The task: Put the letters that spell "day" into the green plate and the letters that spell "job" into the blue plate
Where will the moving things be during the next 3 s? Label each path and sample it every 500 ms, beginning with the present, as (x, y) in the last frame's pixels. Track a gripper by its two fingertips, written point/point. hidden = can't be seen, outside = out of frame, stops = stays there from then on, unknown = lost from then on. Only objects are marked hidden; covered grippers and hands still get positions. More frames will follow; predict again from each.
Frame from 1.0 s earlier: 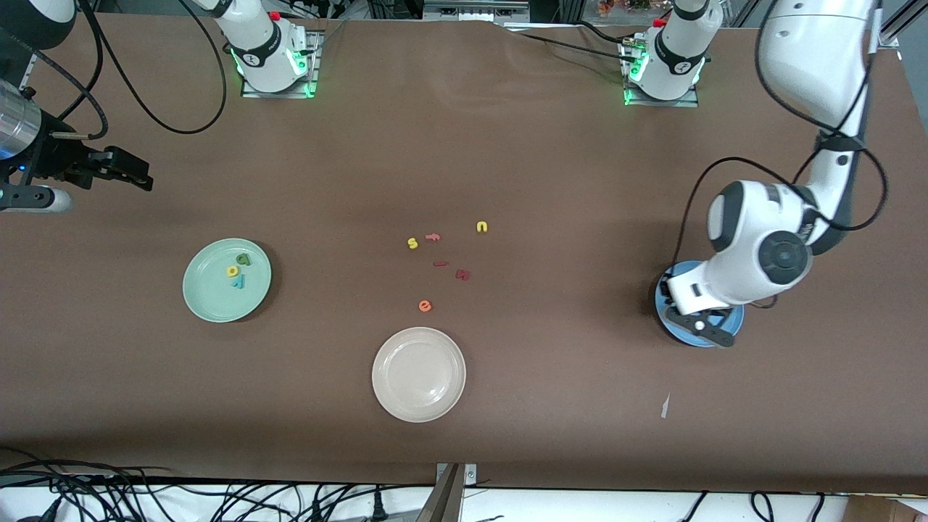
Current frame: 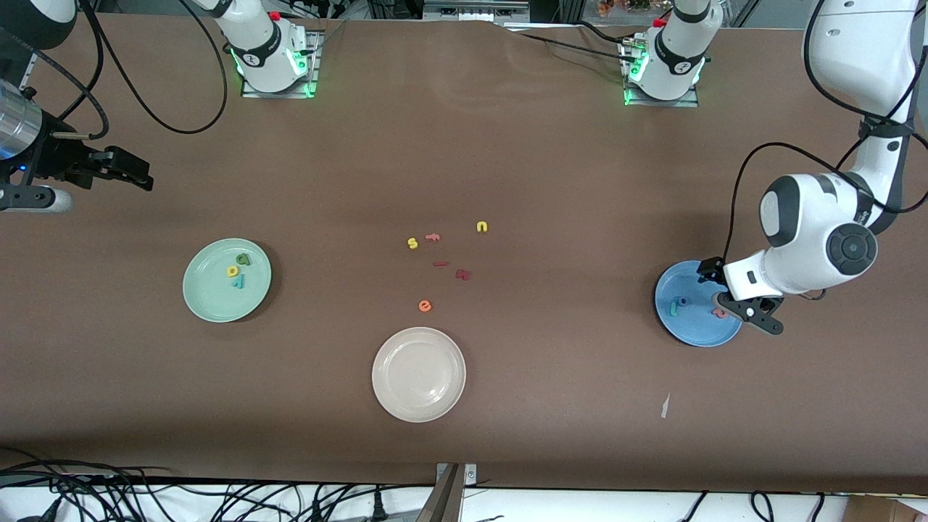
robot's left gripper: (704, 280)/(741, 301) (743, 254)/(788, 275) (771, 177)/(825, 192) (766, 119)/(830, 122) (810, 123)/(876, 121) (819, 132)/(882, 129) (819, 132)/(882, 129)

